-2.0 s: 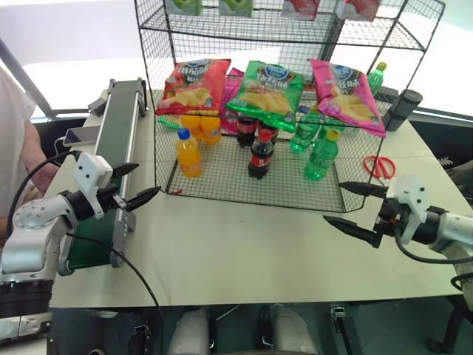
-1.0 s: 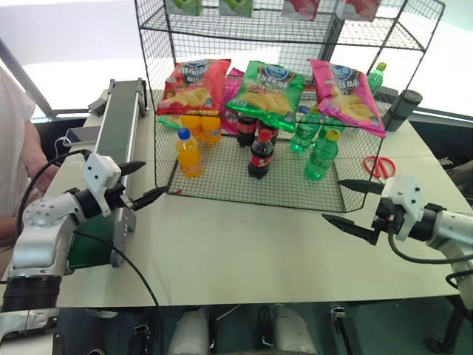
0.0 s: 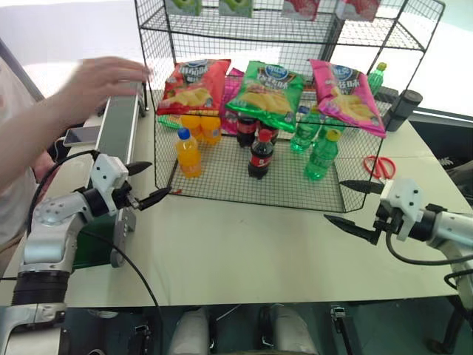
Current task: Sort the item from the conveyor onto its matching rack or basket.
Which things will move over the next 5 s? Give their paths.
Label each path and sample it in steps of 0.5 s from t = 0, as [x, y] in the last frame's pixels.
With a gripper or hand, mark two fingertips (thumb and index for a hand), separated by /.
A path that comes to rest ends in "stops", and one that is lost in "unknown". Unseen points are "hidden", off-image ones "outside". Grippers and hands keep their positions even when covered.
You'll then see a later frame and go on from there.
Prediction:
pink chip bag: [346, 96] [346, 96] [350, 100] [148, 98] [76, 50] [109, 74] [119, 106] [117, 119] [115, 132] [111, 148] [107, 164]
left gripper: [153, 163]/[171, 189] [157, 166]/[178, 190] [160, 166]/[181, 191] [163, 164]/[183, 188] [164, 163]/[184, 186] [158, 168]/[179, 191] [141, 174]/[165, 197] [110, 180]/[136, 205] [81, 184]/[108, 213] [77, 180]/[105, 209] [76, 175]/[103, 203]
right gripper: [339, 183]/[324, 215] [340, 188]/[326, 221] [341, 188]/[325, 220] [342, 186]/[326, 218] [333, 177]/[319, 211] [325, 175]/[312, 208] [311, 176]/[300, 210] [283, 178]/[276, 211] [262, 182]/[260, 215] [258, 181]/[254, 214] [256, 180]/[251, 214]
hand on the left: [55, 166]/[43, 188] outside outside [54, 175]/[40, 200] [52, 177]/[38, 203] [56, 174]/[41, 199] [55, 173]/[42, 195] [51, 175]/[40, 193] [52, 176]/[40, 192] [53, 175]/[40, 192] [55, 171]/[41, 190]
hand on the right: [137, 91]/[152, 72] [291, 74]/[302, 58] [317, 80]/[327, 70] [116, 58]/[127, 47] [53, 38]/[61, 24] [120, 82]/[130, 70] [113, 116]/[121, 104] [69, 152]/[76, 153] [42, 175]/[49, 182] [38, 181]/[49, 181] [35, 184]/[47, 183]

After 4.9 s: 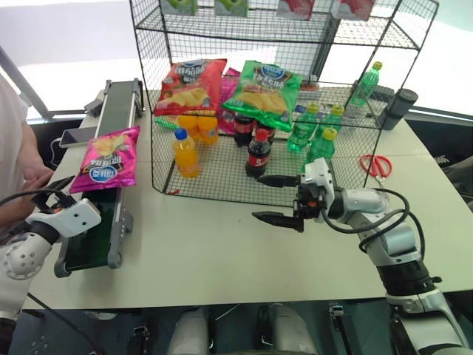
pink chip bag: [107, 160] [106, 176] [104, 178] [93, 172] [172, 193] [205, 181] [221, 178] [261, 164] [345, 94] [350, 97] [339, 84]
left gripper: [75, 175]/[103, 203] [81, 175]/[102, 200] [90, 180]/[100, 191] [94, 183]/[93, 187] [167, 206]/[164, 210] [200, 194]/[197, 198] [207, 189]/[207, 193] [200, 183]/[210, 199] [215, 167]/[228, 192] [221, 166]/[236, 192] [218, 167]/[237, 194]
right gripper: [256, 180]/[251, 214] [256, 179]/[251, 213] [257, 178]/[251, 212] [258, 178]/[252, 213] [264, 200]/[268, 225] [261, 201]/[260, 217] [257, 202]/[255, 210] [280, 189]/[278, 193] [356, 128]/[354, 131] [384, 100]/[380, 106] [374, 81]/[364, 93]
hand on the left: [54, 172]/[41, 190] [57, 167]/[43, 188] [59, 165]/[45, 186] [50, 167]/[38, 187] [57, 165]/[44, 185] [61, 163]/[46, 184] [61, 162]/[47, 184] [63, 162]/[48, 183] [63, 161]/[48, 183] [59, 164]/[45, 185] [57, 165]/[43, 186]
hand on the right: [35, 184]/[48, 181] [34, 186]/[45, 188] [34, 186]/[44, 190] outside [36, 186]/[48, 183] [35, 189]/[46, 187] [35, 190]/[45, 187] [35, 189]/[47, 186] [35, 189]/[47, 186] [33, 191]/[43, 189] [31, 192]/[41, 190]

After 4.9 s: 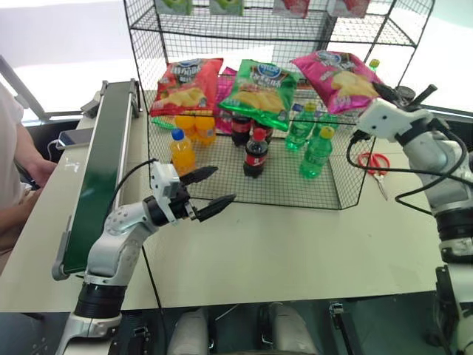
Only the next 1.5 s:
pink chip bag: [340, 81] [334, 92] [339, 95] [334, 96]
left gripper: [218, 168]/[236, 195] [217, 161]/[237, 189] [222, 155]/[242, 183] [198, 159]/[218, 187]
right gripper: [372, 82]/[368, 88] [381, 75]/[350, 111] [367, 84]/[346, 124] [344, 121]/[318, 158]

